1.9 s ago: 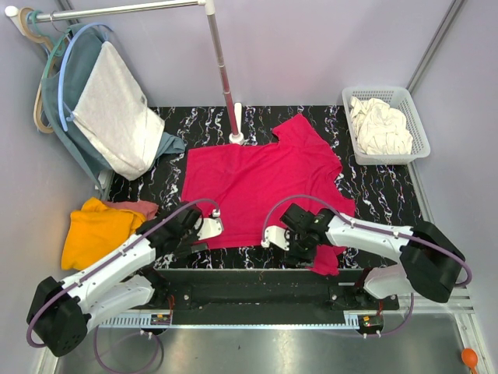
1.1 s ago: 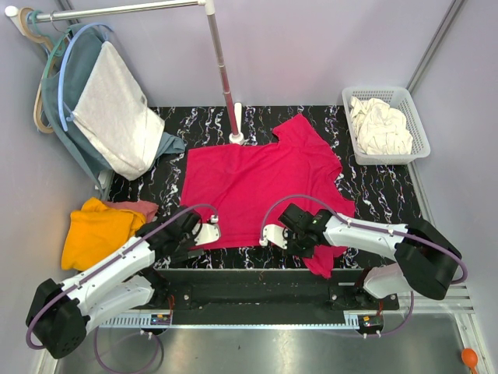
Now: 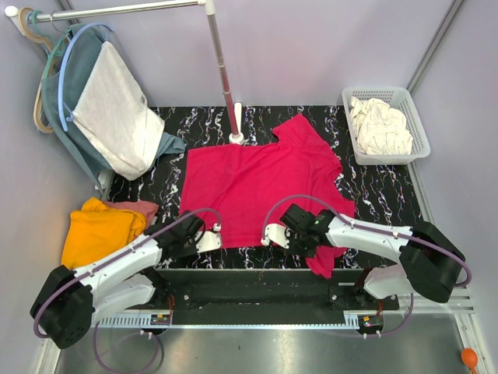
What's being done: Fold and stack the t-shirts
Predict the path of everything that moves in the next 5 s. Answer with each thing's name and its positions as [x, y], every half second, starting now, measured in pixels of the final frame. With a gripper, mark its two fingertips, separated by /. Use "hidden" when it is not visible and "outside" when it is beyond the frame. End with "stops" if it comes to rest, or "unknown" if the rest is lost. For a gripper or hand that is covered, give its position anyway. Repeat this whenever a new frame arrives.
red t-shirt: [268, 193] [268, 192] [269, 189] [270, 183] [271, 180] stops
left gripper: [198, 249]/[197, 245] [197, 245]/[196, 242] [198, 236]/[197, 233] [200, 212]/[199, 209] [202, 203]/[202, 200] [204, 198]/[203, 195] [202, 195]/[202, 192] [208, 192]/[204, 184] [209, 192]/[203, 180] [209, 195]/[202, 181] [209, 197]/[202, 183]
right gripper: [288, 252]/[289, 249] [291, 247]/[292, 244] [291, 237]/[292, 234] [287, 206]/[289, 203] [284, 189]/[285, 186] [281, 185]/[282, 182] [284, 182]/[286, 178] [279, 182]/[283, 174] [285, 195]/[293, 183] [285, 200]/[294, 187] [284, 199]/[292, 188]

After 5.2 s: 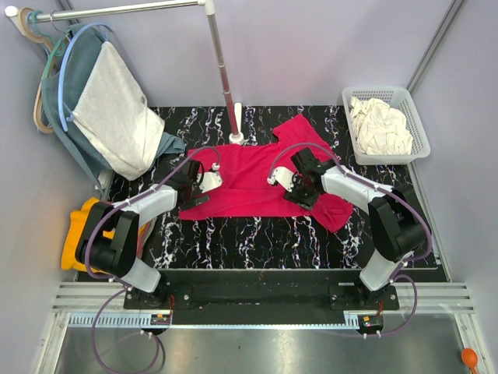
right gripper: [285, 197]/[291, 189] [287, 194]/[291, 189] [289, 187]/[291, 184] [289, 178]/[291, 174] [289, 172]/[291, 169] [294, 168]/[295, 165] [294, 165]/[296, 162] [293, 168]/[297, 162] [296, 175]/[302, 166] [298, 176]/[306, 165] [295, 187]/[304, 174]

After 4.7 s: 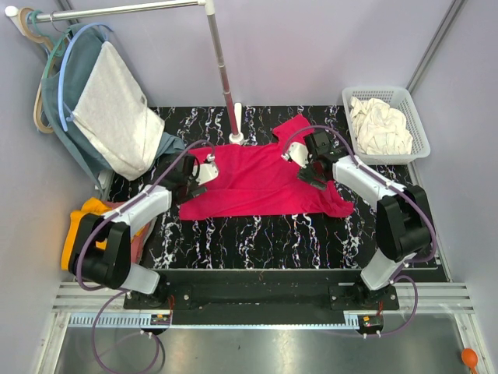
red t-shirt: [269, 175] [269, 175] [270, 175] [269, 183] [268, 196] [264, 207] [260, 216] stops
left gripper: [206, 189]/[199, 175] [219, 199]/[212, 184] [219, 203]/[212, 189] [218, 212]/[211, 198] [214, 225]/[209, 211] [211, 239]/[206, 225] [205, 250]/[201, 236] [204, 251]/[200, 237] [208, 219]/[201, 204] [214, 193]/[205, 178] [210, 188]/[202, 174]
right gripper: [298, 176]/[307, 164] [294, 191]/[304, 179] [293, 195]/[302, 183] [290, 213]/[297, 200] [289, 230]/[294, 216] [288, 244]/[293, 230] [289, 252]/[293, 238] [290, 251]/[295, 237] [294, 192]/[312, 205] [304, 164]/[314, 160] [300, 160]/[310, 155]

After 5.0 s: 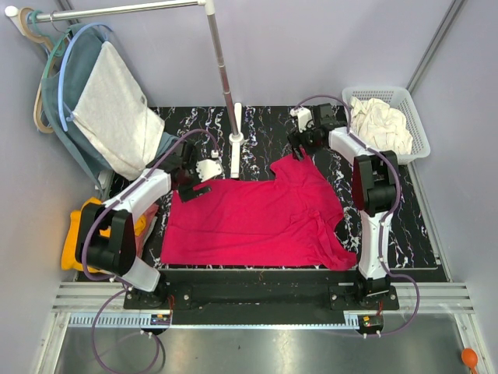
left gripper: [210, 188]/[202, 174] [208, 189]/[200, 175] [205, 189]/[198, 176] [203, 190]/[196, 177] [198, 174]/[191, 163] [198, 173]/[191, 165] [195, 173]/[189, 166] [190, 175]/[185, 171] [186, 179]/[182, 177] [186, 181]/[182, 180] [184, 186]/[181, 185]
right gripper: [300, 160]/[310, 155] [300, 158]/[309, 154] [301, 157]/[308, 154] [302, 155]/[306, 154] [303, 156]/[306, 155] [304, 160]/[307, 159] [305, 161]/[308, 161] [306, 162]/[309, 162] [307, 163]/[310, 162] [309, 158]/[312, 157] [314, 161]/[317, 160]

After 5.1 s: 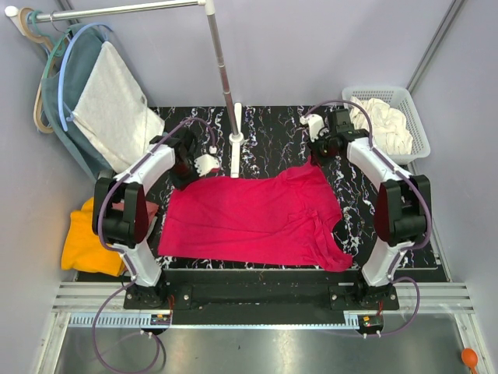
red t-shirt: [256, 219] [255, 227] [254, 230] stops
left gripper: [184, 188]/[181, 186] [179, 201]/[176, 199] [175, 210]/[172, 208] [174, 214]/[171, 211] [174, 220]/[171, 217] [177, 225]/[174, 223] [177, 228]/[189, 220] [179, 232]/[201, 220] stops
right gripper: [314, 164]/[317, 163] [318, 187]/[322, 186] [322, 204]/[325, 204] [326, 211]/[329, 210] [328, 220]/[331, 219] [327, 228]/[331, 227] [325, 240]/[335, 236] [316, 231]/[327, 227] [304, 222]/[315, 219] [296, 224]/[305, 221] [294, 229]/[299, 227]

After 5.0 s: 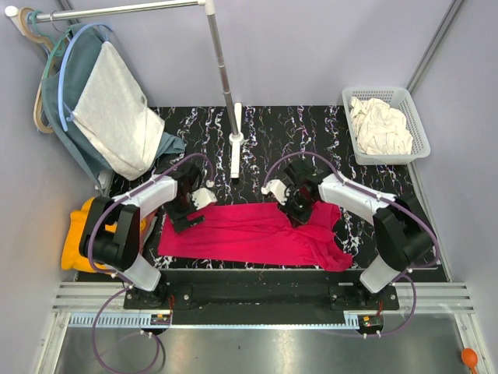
left gripper: [179, 231]/[203, 218] [178, 231]/[202, 217] [178, 230]/[202, 217] [178, 230]/[202, 217] [178, 231]/[202, 217] [178, 231]/[202, 217] [178, 231]/[202, 217] [180, 230]/[205, 216] [184, 226]/[211, 213] [186, 229]/[212, 218] [187, 232]/[214, 224]
right gripper: [294, 227]/[299, 225] [291, 248]/[300, 246] [277, 238]/[306, 248] [280, 234]/[308, 242] [282, 232]/[308, 240] [283, 234]/[310, 242] [282, 238]/[311, 246] [281, 239]/[311, 248] [280, 235]/[309, 244] [277, 235]/[307, 243] [279, 220]/[307, 229]

